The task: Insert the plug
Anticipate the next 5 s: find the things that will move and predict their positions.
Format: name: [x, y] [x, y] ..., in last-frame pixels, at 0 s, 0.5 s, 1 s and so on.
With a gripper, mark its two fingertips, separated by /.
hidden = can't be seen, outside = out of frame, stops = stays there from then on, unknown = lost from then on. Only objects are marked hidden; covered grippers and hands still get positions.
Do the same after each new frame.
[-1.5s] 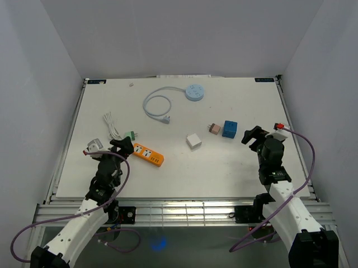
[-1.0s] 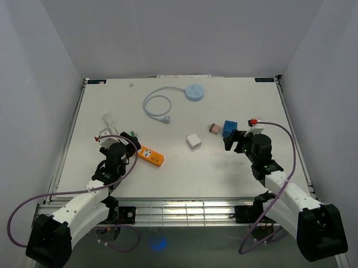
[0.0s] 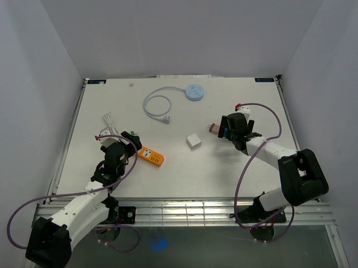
blue cube adapter: [229, 129] [220, 133] [212, 137] [205, 140] [201, 141] [198, 137] [198, 140] [196, 144] [197, 144] [197, 152] [197, 148]
robot's left gripper: [123, 145]/[137, 136] [125, 144]/[139, 137] [131, 144]/[145, 139] [133, 144]/[147, 140] [140, 138]/[154, 136] [156, 141]/[169, 150] [178, 125]/[187, 143] [191, 133]/[193, 153] [196, 135]/[197, 154] [196, 136]/[196, 151] [196, 146]/[195, 161]
robot's right gripper: [224, 131]/[241, 134] [225, 131]/[236, 133] [212, 140]/[223, 140] [210, 139]/[220, 138] [207, 147]/[217, 146] [200, 138]/[210, 135] [198, 138]/[208, 137] [198, 140]/[208, 139] [196, 144]/[205, 142] [195, 144]/[205, 142] [194, 139]/[205, 135]

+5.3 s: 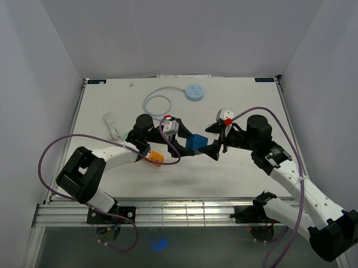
blue cube adapter: [197, 144] [197, 144] [197, 144] [197, 142] [201, 136] [209, 128] stops
round light-blue power socket: [195, 93] [195, 93] [195, 93] [195, 93] [195, 93] [195, 93] [195, 93] [195, 93] [195, 93] [190, 100] [189, 104]
robot's left gripper: [197, 140]/[195, 154] [198, 144]/[194, 156] [197, 141]/[194, 154] [197, 141]/[194, 154] [181, 121]/[184, 136] [175, 87]/[185, 86] [174, 94]/[180, 84] [175, 96]/[178, 85] [177, 87]/[178, 80] [174, 92]/[177, 83] [169, 96]/[174, 85]
robot's right gripper: [198, 148]/[204, 130] [194, 153]/[199, 134] [194, 153]/[199, 137] [194, 151]/[198, 138] [198, 139]/[206, 129] [205, 130]/[216, 124] stops

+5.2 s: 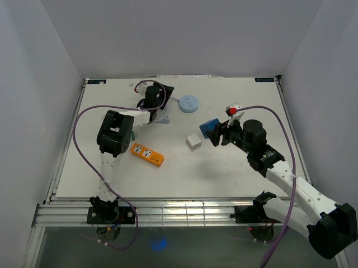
blue cube adapter: [210, 128] [210, 128] [210, 128] [210, 128] [206, 130] [197, 133] [187, 137] [187, 136] [184, 137] stops
round light-blue power socket: [189, 104] [189, 104] [188, 104] [188, 111] [188, 127] [183, 138] stops
white charger: [194, 141] [194, 141] [194, 141] [194, 141] [194, 143] [196, 149] stops
robot's left gripper: [167, 99]/[173, 88] [171, 96]/[176, 86] [170, 99]/[176, 89] [171, 103]/[177, 94] [174, 118]/[182, 111] [166, 117]/[176, 109] [152, 123]/[162, 113] [143, 129]/[153, 121] [141, 130]/[152, 122] stops
robot's right gripper: [207, 131]/[217, 126] [206, 131]/[217, 125] [206, 131]/[217, 125] [207, 130]/[217, 125] [202, 133]/[213, 128] [191, 137]/[201, 133] [183, 139]/[194, 137] [181, 134]/[193, 134] [179, 135]/[191, 136] stops

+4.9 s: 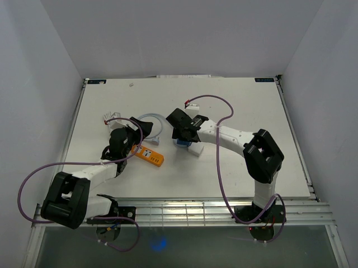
blue cube adapter: [184, 138] [183, 138] [179, 136] [174, 137] [178, 136] [186, 134] [194, 136] [203, 140] stops
round light-blue power socket: [182, 138] [182, 138] [176, 136] [171, 138] [175, 135] [181, 133] [189, 136] [198, 140] stops
white charger: [196, 149] [196, 149] [196, 149] [196, 149] [196, 149] [196, 149] [197, 151] [199, 156] stops
robot's left gripper: [141, 131]/[151, 123] [141, 131]/[151, 123] [140, 132]/[151, 124] [140, 132]/[151, 124] [140, 132]/[151, 124] [140, 132]/[151, 124] [139, 130]/[151, 123] [133, 130]/[146, 120] [120, 140]/[128, 125] [122, 142]/[127, 126] [126, 146]/[128, 131]
robot's right gripper: [179, 135]/[191, 137] [179, 137]/[191, 138] [173, 137]/[185, 135] [170, 142]/[180, 135] [170, 143]/[179, 136] [183, 136]/[193, 131] [191, 139]/[201, 134] [201, 148]/[216, 140] [202, 144]/[217, 135] [201, 142]/[216, 134] [202, 139]/[218, 131]

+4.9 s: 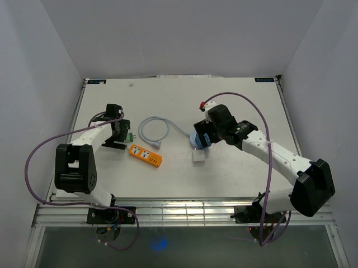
green plug adapter: [130, 137] [132, 136] [133, 135] [133, 135] [132, 137] [128, 131] [148, 111] [165, 117] [181, 128] [183, 129] [184, 129]
robot's left gripper: [125, 145]/[128, 129] [126, 141]/[128, 132] [126, 140]/[130, 126] [129, 144]/[132, 130] [132, 143]/[133, 134] [127, 136]/[129, 129] [146, 109]/[151, 105] [174, 120]/[177, 124] [182, 126]/[184, 134] [184, 126]/[187, 134] [186, 126]/[189, 135]
robot's right gripper: [201, 140]/[217, 131] [203, 141]/[219, 133] [202, 141]/[219, 133] [202, 142]/[219, 133] [203, 142]/[219, 134] [203, 142]/[219, 133] [191, 140]/[205, 131] [186, 115]/[197, 110] [187, 124]/[196, 120] [183, 128]/[192, 124] [180, 129]/[188, 125]

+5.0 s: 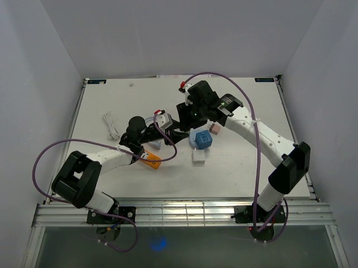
blue cube adapter: [204, 140] [204, 140] [204, 140] [204, 140] [202, 140] [187, 143] [178, 145] [177, 138] [178, 138] [176, 141] [176, 141]
round light-blue power socket: [199, 140] [199, 140] [199, 140] [199, 140] [198, 140] [187, 143] [182, 144] [183, 140] [185, 142] [183, 146] [183, 146]
green plug adapter: [184, 129] hidden [189, 129] hidden [221, 135] [200, 145] [200, 137] [202, 135] hidden hidden [214, 133]
robot's left gripper: [186, 126]/[189, 135] [186, 126]/[189, 135] [186, 125]/[189, 134] [178, 122]/[188, 134] [174, 125]/[186, 124] [164, 132]/[175, 126] [172, 119]/[182, 114] [187, 112]/[197, 108] [205, 126]/[214, 124] [205, 131]/[214, 129] [186, 116]/[198, 115]
robot's right gripper: [180, 129]/[188, 126] [182, 129]/[189, 126] [184, 128]/[188, 127] [209, 125]/[214, 124] [222, 132]/[226, 131] [199, 144]/[203, 142] [198, 135]/[202, 134] [202, 133]/[206, 132] [215, 132]/[219, 131] [217, 129]/[221, 128] [213, 131]/[217, 130]

